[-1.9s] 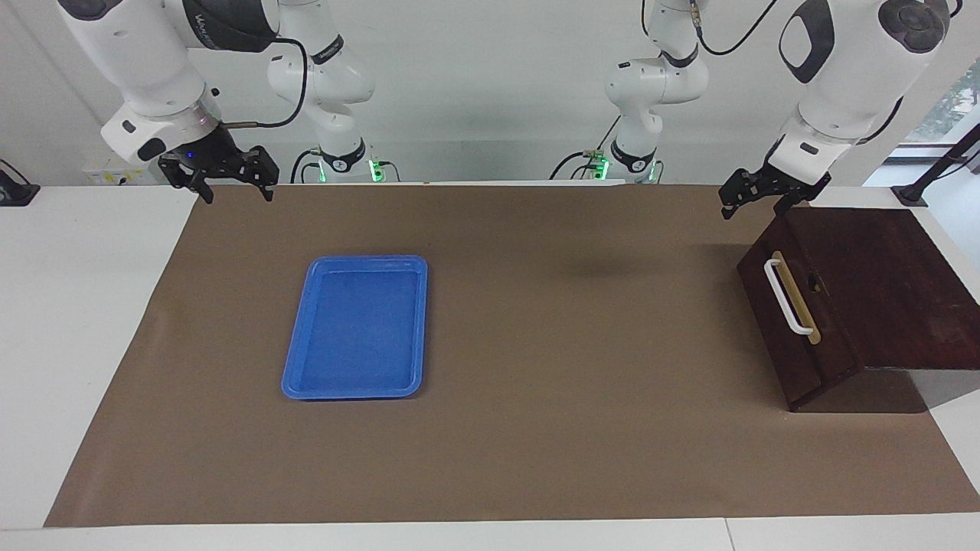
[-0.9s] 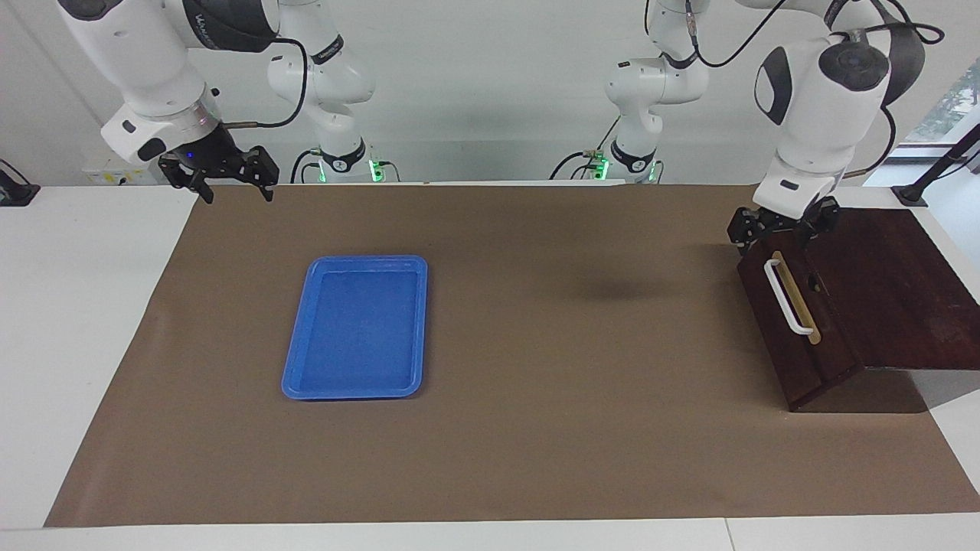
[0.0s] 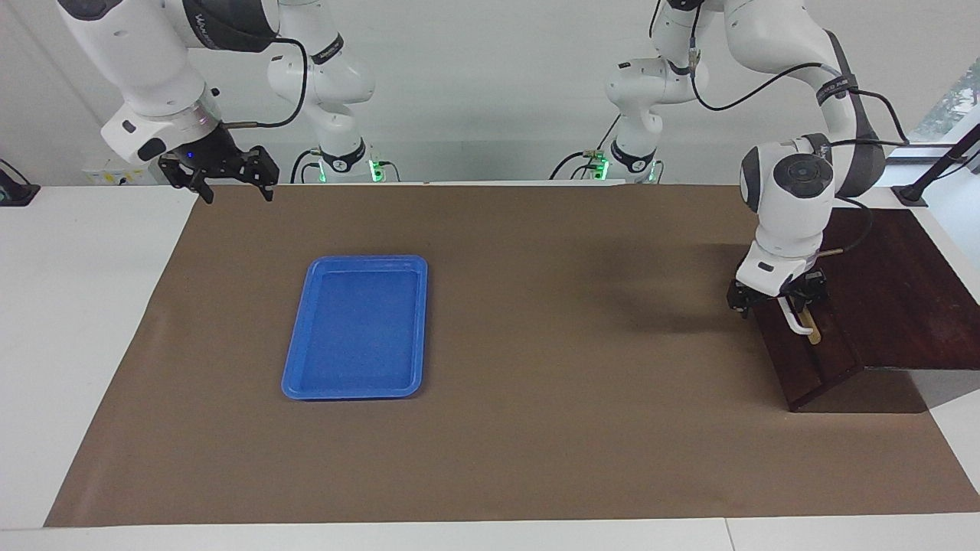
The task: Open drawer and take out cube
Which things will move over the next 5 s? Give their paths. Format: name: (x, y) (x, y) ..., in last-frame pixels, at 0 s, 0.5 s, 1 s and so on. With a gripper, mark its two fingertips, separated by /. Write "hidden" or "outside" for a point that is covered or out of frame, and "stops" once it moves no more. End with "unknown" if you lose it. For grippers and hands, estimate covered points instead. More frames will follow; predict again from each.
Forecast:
wooden drawer with white handle: (850, 302) (831, 302) (813, 302) (794, 302) (784, 302) stops
yellow cube: hidden hidden (792, 298) (773, 298) stops
robot's left gripper: (748, 314)/(798, 307) (739, 313)/(788, 307) (697, 313)/(745, 310) (672, 311)/(720, 309) (674, 287)/(725, 283) (727, 260)/(774, 246) (808, 280)/(819, 245) (790, 305)/(784, 266) (791, 315)/(776, 275) (784, 312)/(772, 284) (785, 308)/(775, 286)
robot's right gripper: (212, 199)/(267, 197) (212, 199)/(267, 197) (212, 199)/(267, 197) (212, 199)/(267, 197) (212, 199)/(267, 197) (212, 199)/(267, 197) (212, 199)/(267, 197) (215, 189)/(269, 187) (214, 186)/(268, 184) (216, 190)/(271, 188) (271, 216)/(313, 221)

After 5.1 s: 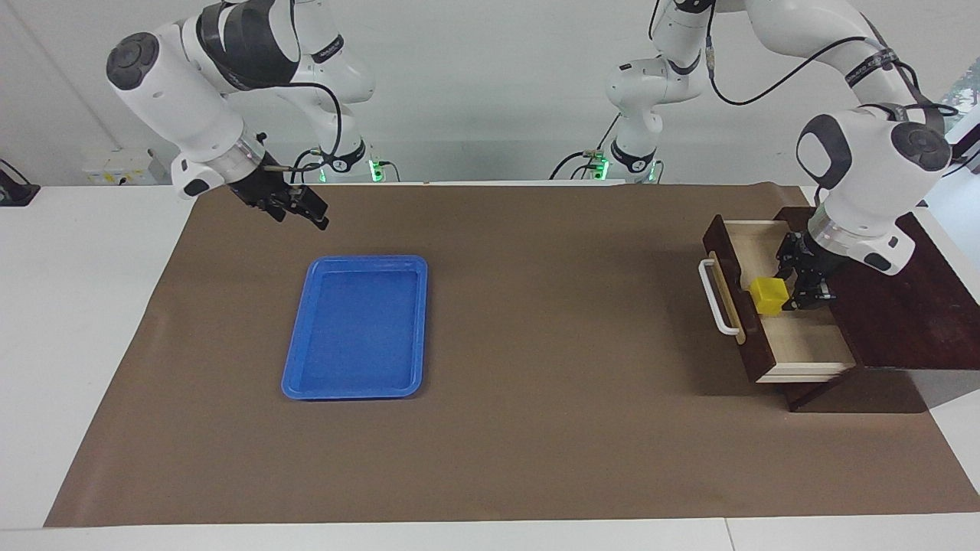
yellow cube: (769, 295) (751, 259) (648, 262) (597, 263) (579, 271) (579, 272) (579, 272) (583, 274) (576, 272) stops
robot's left gripper: (791, 305)/(780, 282) (791, 266)/(780, 241) (665, 267)/(651, 243) (601, 276)/(589, 253) (603, 280)/(590, 257) (602, 281)/(590, 258) (602, 281)/(589, 258) (607, 282)/(594, 259) (598, 281)/(586, 258) stops
robot's right gripper: (288, 219)/(327, 228) (408, 249)/(431, 273) (480, 252)/(493, 285) (520, 268)/(532, 306) (542, 253)/(556, 291) (545, 253)/(559, 292) (550, 253)/(564, 293) (555, 254)/(570, 294) (557, 272)/(569, 313) (563, 260)/(578, 301) (570, 262)/(582, 293)

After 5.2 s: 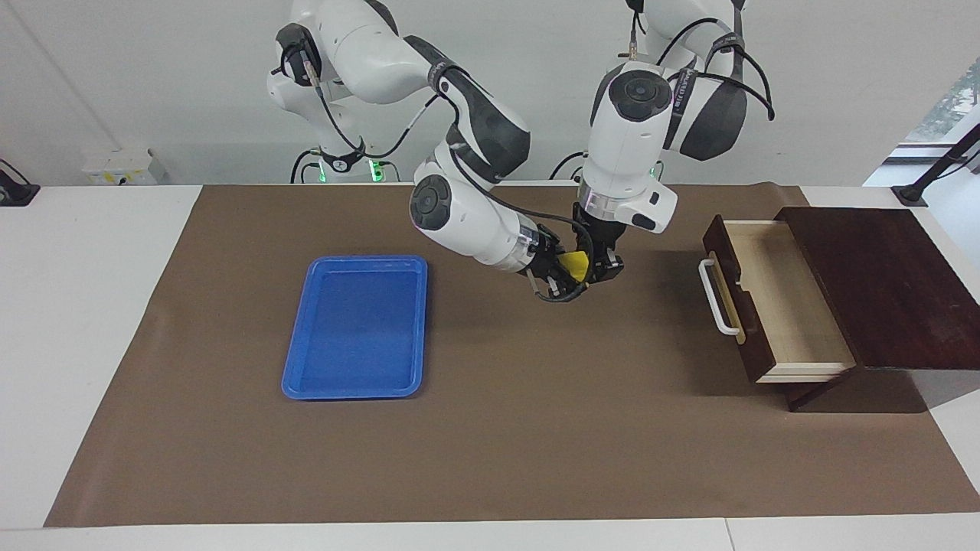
wooden drawer with white handle: (784, 302) (784, 302) (784, 302) (784, 302) (784, 302) (803, 302) (840, 302) (850, 302) stops
yellow cube: (573, 269) (571, 269) (570, 270) (473, 310) (382, 306) (325, 293) (322, 289) (328, 291) (336, 290) stops
robot's left gripper: (594, 280)/(583, 257) (592, 280)/(580, 257) (599, 283)/(584, 246) (642, 297)/(629, 256) (702, 305)/(693, 267) (745, 308)/(737, 270) (808, 305)/(798, 269) (793, 302)/(792, 265) (727, 260)/(741, 229) (730, 214)/(778, 204) (737, 227)/(786, 225)
robot's right gripper: (573, 265)/(582, 289) (570, 265)/(580, 289) (563, 268)/(572, 293) (489, 301)/(493, 329) (349, 309)/(348, 335) (333, 282)/(334, 305) (334, 284)/(334, 305) (342, 286)/(342, 307) (346, 284)/(347, 305) (345, 278)/(345, 307) (339, 273)/(340, 308)

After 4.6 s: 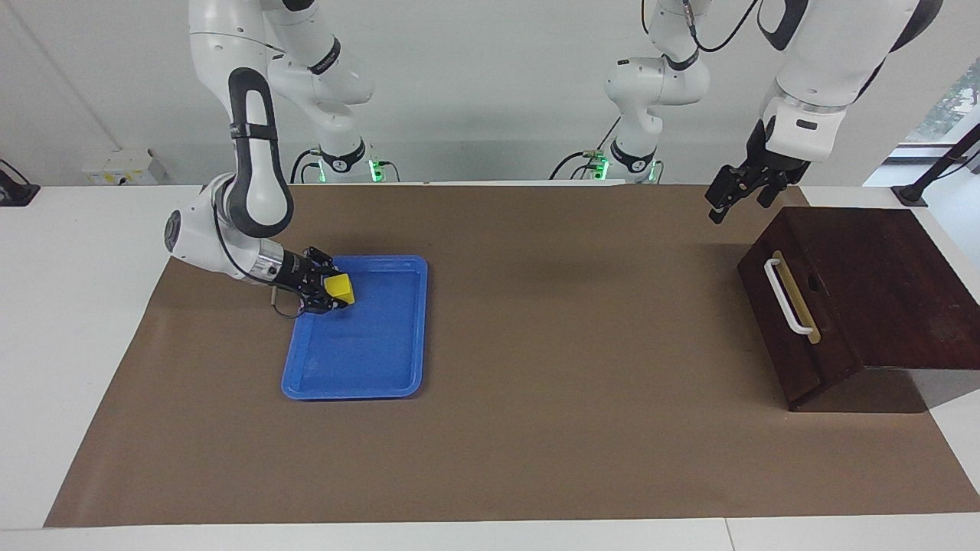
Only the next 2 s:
robot's left gripper: (743, 215)/(793, 209) (725, 224)/(775, 223) (697, 217)/(747, 218) (696, 217)/(746, 217) (706, 217)/(756, 216)
robot's right gripper: (344, 277)/(344, 308) (324, 268)/(329, 303) (260, 266)/(295, 281) (219, 236)/(274, 237) (221, 184)/(276, 185)

